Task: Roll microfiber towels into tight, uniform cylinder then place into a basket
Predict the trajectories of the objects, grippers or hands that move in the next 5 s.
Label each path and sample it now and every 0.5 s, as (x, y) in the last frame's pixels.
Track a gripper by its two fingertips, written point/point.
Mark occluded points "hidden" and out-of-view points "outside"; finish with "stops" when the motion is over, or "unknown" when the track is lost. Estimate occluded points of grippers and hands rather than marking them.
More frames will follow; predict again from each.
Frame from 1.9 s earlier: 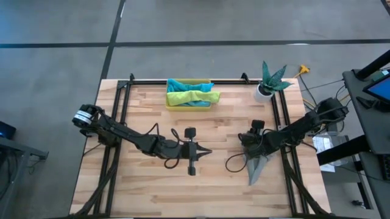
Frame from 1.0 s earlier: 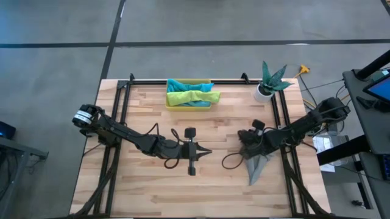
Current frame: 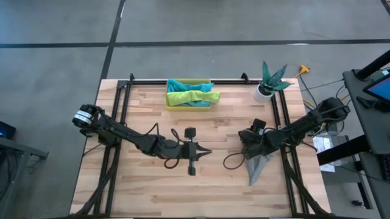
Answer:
robot's left gripper: (212, 151)/(212, 151) (212, 151)/(212, 151) (212, 151)/(212, 151) (212, 151)/(212, 151) (206, 149)/(206, 149) (206, 149)/(206, 149) (206, 142)/(206, 142) stops
robot's right gripper: (243, 136)/(246, 130) (244, 137)/(246, 133) (245, 135)/(245, 135) (236, 136)/(236, 136) (228, 151)/(228, 151) (230, 151)/(230, 151) (228, 145)/(229, 142) (226, 138)/(231, 132) (226, 140)/(231, 135) stops

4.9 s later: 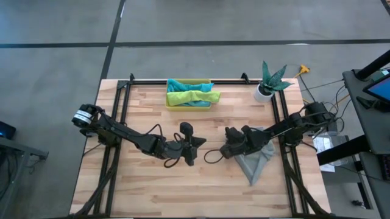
gray microfiber towel: (252, 151) (246, 153) (241, 154) (227, 158) (220, 160) stops
robot's left gripper: (206, 139)/(206, 139) (206, 139)/(206, 139) (205, 139)/(205, 139) (207, 163)/(207, 163) (218, 163)/(214, 171) (223, 161)/(219, 172) (224, 162)/(219, 173) (227, 162)/(223, 173) (227, 158)/(224, 169) (226, 163)/(225, 166) (225, 164)/(225, 164)
robot's right gripper: (227, 140)/(230, 138) (227, 138)/(227, 138) (218, 146)/(218, 146) (222, 162)/(222, 162) (222, 162)/(222, 162) (222, 165)/(222, 165) stops

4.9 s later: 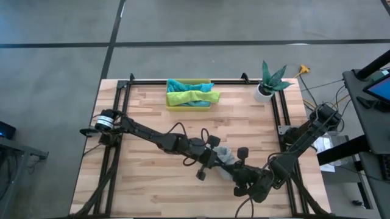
gray microfiber towel: (221, 160) (220, 160) (220, 159) (216, 161) (206, 165) (197, 169) (191, 173) (194, 166) (193, 167) (191, 165) (190, 166)
robot's left gripper: (225, 164)/(225, 164) (223, 162)/(223, 162) (220, 160)/(220, 160) (214, 160)/(214, 160) (213, 163)/(213, 163) (201, 162)/(201, 162) (195, 162)/(195, 162) (194, 154)/(194, 154) (194, 155)/(194, 155) (191, 155)/(191, 155) (190, 155)/(190, 155)
robot's right gripper: (222, 167)/(222, 167) (222, 162)/(222, 162) (221, 164)/(223, 158) (221, 167)/(223, 157) (218, 172)/(219, 163) (220, 168)/(221, 159) (218, 165)/(219, 156) (216, 170)/(217, 160) (215, 166)/(216, 158) (218, 168)/(217, 162) (219, 166)/(218, 164)

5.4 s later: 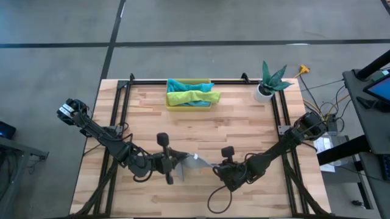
gray microfiber towel: (190, 164) (200, 156) (202, 157) (209, 160) stops
robot's left gripper: (190, 154)/(190, 154) (187, 153)/(187, 153) (186, 155)/(186, 155) (183, 170)/(183, 170) (184, 163)/(184, 163) (198, 153)/(198, 157) (214, 155)/(212, 165) (209, 151)/(209, 161) (207, 149)/(209, 159) (206, 151)/(208, 161) (206, 155)/(207, 159)
robot's right gripper: (219, 165)/(219, 165) (225, 139)/(225, 139) (232, 135)/(232, 135) (236, 138)/(236, 138) (231, 148)/(231, 148) stops

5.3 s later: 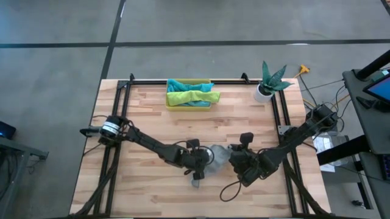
gray microfiber towel: (210, 162) (209, 161) (209, 161) (209, 161) (208, 159) (208, 158) (208, 158) (208, 158) (208, 156) (206, 154) (199, 159)
robot's left gripper: (206, 156)/(206, 161) (204, 153)/(205, 157) (201, 148)/(203, 152) (205, 152)/(206, 156) (203, 149)/(205, 154) (202, 149)/(203, 153) (202, 150)/(202, 150) (202, 148)/(202, 148) (197, 155)/(197, 155) (190, 154)/(190, 154) (177, 166)/(177, 166)
robot's right gripper: (231, 145)/(231, 145) (230, 145)/(230, 145) (230, 145)/(230, 145) (230, 145)/(230, 145) (230, 145)/(230, 145) (230, 145)/(230, 145) (230, 145)/(230, 145) (230, 143)/(230, 143) (230, 132)/(230, 132) (231, 130)/(231, 130) (229, 137)/(229, 137)

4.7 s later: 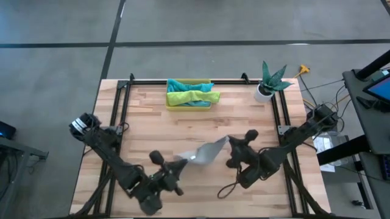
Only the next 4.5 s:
gray microfiber towel: (204, 153) (196, 164) (196, 164) (198, 157) (201, 159) (203, 169) (200, 166) (195, 158) (187, 147) (183, 145)
robot's left gripper: (188, 159)/(188, 159) (177, 168)/(177, 168) (175, 171)/(175, 171) (180, 161)/(180, 161) (176, 165)/(176, 165) (173, 167)/(173, 167) (170, 160)/(170, 160) (175, 147)/(175, 147) (164, 138)/(164, 138) (172, 144)/(172, 144)
robot's right gripper: (228, 136)/(228, 135) (229, 133)/(229, 133) (218, 140)/(218, 140) (222, 129)/(222, 129) (224, 141)/(224, 141) (230, 158)/(230, 158) (235, 153)/(235, 153) (224, 153)/(224, 153) (238, 124)/(238, 124) (229, 135)/(229, 135)

